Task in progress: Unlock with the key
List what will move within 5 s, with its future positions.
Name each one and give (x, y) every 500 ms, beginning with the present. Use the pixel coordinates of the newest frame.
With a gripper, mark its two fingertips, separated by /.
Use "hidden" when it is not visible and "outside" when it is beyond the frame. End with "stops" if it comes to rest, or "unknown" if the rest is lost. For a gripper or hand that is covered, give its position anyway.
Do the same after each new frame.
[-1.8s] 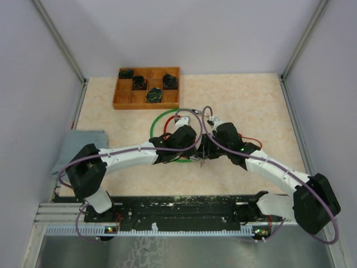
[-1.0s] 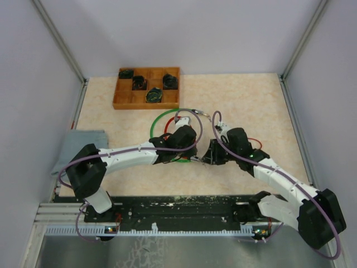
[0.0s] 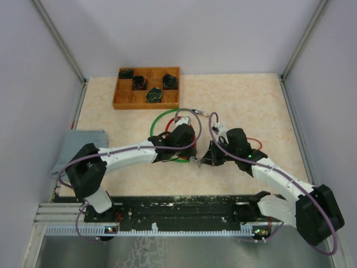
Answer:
silver cable lock keys: (199, 163) (197, 164) (195, 162) (193, 161) (194, 160) (196, 161) (193, 155) (191, 152) (191, 151) (189, 153) (185, 154)
robot's left gripper: (196, 152)/(196, 152) (193, 153)/(193, 153) (191, 151)/(191, 151) (191, 150)/(191, 150) (191, 150)/(191, 150) (193, 151)/(193, 151) (187, 146)/(197, 141) (171, 161)/(179, 152) (179, 157)/(185, 147) (184, 150)/(186, 145) (182, 147)/(184, 145)
robot's right gripper: (200, 161)/(201, 161) (197, 162)/(197, 161) (194, 159)/(194, 159) (193, 159)/(193, 159) (194, 158)/(194, 158) (196, 159)/(196, 159) (192, 150)/(192, 150) (191, 147)/(191, 147) (191, 149)/(191, 149) (191, 150)/(191, 150) (188, 153)/(188, 153)

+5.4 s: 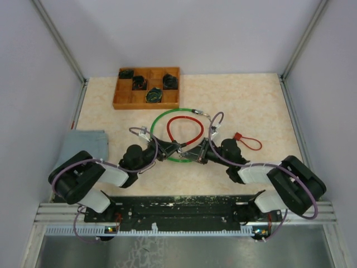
red cable lock: (185, 132) (172, 131) (166, 132) (181, 140) (188, 142) (189, 142) (188, 142) (188, 142) stops
silver cable lock keys: (182, 155) (185, 156) (186, 158) (180, 165) (179, 166) (178, 165) stops
robot's left gripper: (180, 147)/(181, 145) (180, 150)/(181, 149) (178, 153)/(179, 152) (177, 156)/(179, 155) (176, 155)/(178, 154) (176, 157)/(178, 155) (176, 157)/(178, 155) (176, 156)/(178, 154) (176, 155)/(177, 153) stops
robot's right gripper: (182, 153)/(182, 153) (185, 154)/(185, 154) (184, 151)/(184, 151) (184, 149)/(187, 148) (182, 168)/(188, 162) (176, 166)/(182, 159) (175, 166)/(181, 160) (181, 158)/(188, 155) (178, 163)/(182, 163) (176, 162)/(177, 162) (177, 162)/(177, 162)

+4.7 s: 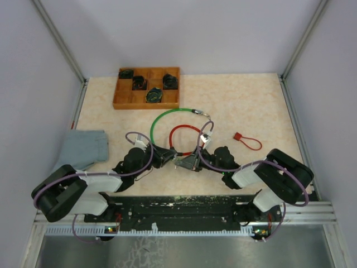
red cable lock: (185, 142) (185, 141) (188, 140) (187, 141) (186, 141) (175, 140) (167, 140) (172, 140) (176, 141) (175, 141) (173, 139)
robot's left gripper: (175, 154)/(176, 151) (174, 153)/(175, 151) (176, 154)/(178, 151) (174, 156)/(176, 153) (174, 156)/(176, 153) (172, 156)/(173, 153) (171, 154)/(172, 151) (171, 155)/(172, 153) (172, 155)/(173, 154) (172, 156)/(173, 154) (171, 160)/(172, 158)
robot's right gripper: (176, 163)/(177, 163) (178, 159)/(179, 159) (179, 164)/(184, 159) (177, 164)/(182, 157) (179, 162)/(180, 162) (178, 163)/(178, 163) (177, 161)/(180, 160) (183, 148)/(190, 147) (179, 148)/(186, 152) (179, 151)/(185, 155) (184, 146)/(184, 146)

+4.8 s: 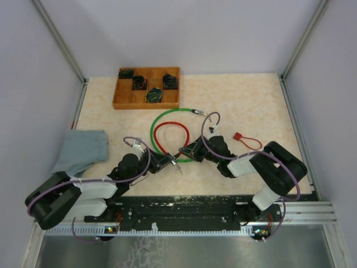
red cable lock: (171, 141) (176, 134) (176, 127) (175, 129) (175, 132) stops
silver cable lock keys: (179, 169) (173, 169) (162, 161) (150, 163) (146, 164) (144, 165) stops
small padlock keys: hidden hidden (164, 154) (164, 154) (164, 154) (164, 154) (164, 154) (164, 154) (169, 155) (175, 157) (190, 164)
robot's left gripper: (172, 159)/(173, 157) (169, 160)/(170, 159) (160, 148)/(162, 147) (145, 151)/(148, 150) (138, 150)/(148, 144) (142, 152)/(152, 146) (145, 156)/(154, 150) (158, 150)/(165, 148) (159, 154)/(163, 153) (177, 156)/(177, 156) (188, 164)/(195, 165)
robot's right gripper: (180, 150)/(181, 151) (193, 137)/(194, 138) (199, 124)/(199, 124) (200, 130)/(203, 131) (196, 131)/(204, 130) (185, 154)/(191, 152) (168, 175)/(172, 172) (192, 154)/(200, 152) (207, 152)/(216, 151) (219, 145)/(228, 145) (232, 140)/(244, 143)

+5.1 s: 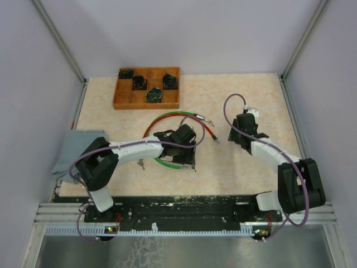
small red padlock with loop: hidden (248, 140) (247, 137) hidden hidden (188, 146) (186, 145) (183, 143) stops
robot's left gripper: (184, 162)/(194, 163) (167, 155)/(177, 154) (162, 154)/(171, 151) (158, 155)/(166, 153) (156, 153)/(165, 151) (156, 153)/(164, 151) (157, 153)/(166, 151) stops
robot's right gripper: (233, 137)/(244, 139) (234, 134)/(243, 136) (234, 133)/(239, 133) (198, 131)/(202, 128) (180, 153)/(182, 148) (181, 151)/(187, 141) (198, 155)/(207, 148) (191, 141)/(199, 135) (192, 146)/(201, 141) (188, 163)/(195, 160) (193, 167)/(196, 165)

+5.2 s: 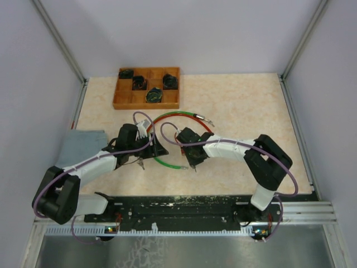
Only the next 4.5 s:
small padlock keys: (194, 166) (194, 165) hidden hidden (184, 158) (184, 151) (180, 145) stops
robot's left gripper: (160, 154)/(168, 152) (167, 154)/(173, 152) (178, 154)/(182, 153) (183, 157)/(186, 156) (184, 156)/(184, 156) (185, 145)/(185, 145) (182, 139)/(182, 139) (178, 139)/(178, 139) stops
robot's right gripper: (193, 165)/(194, 165) (192, 164)/(193, 164) (184, 160)/(184, 160) (182, 161)/(182, 160) (182, 161)/(183, 160) (186, 157)/(190, 150) (184, 154)/(188, 147) (178, 149)/(181, 142) (174, 146)/(176, 142) (176, 145)/(177, 142)

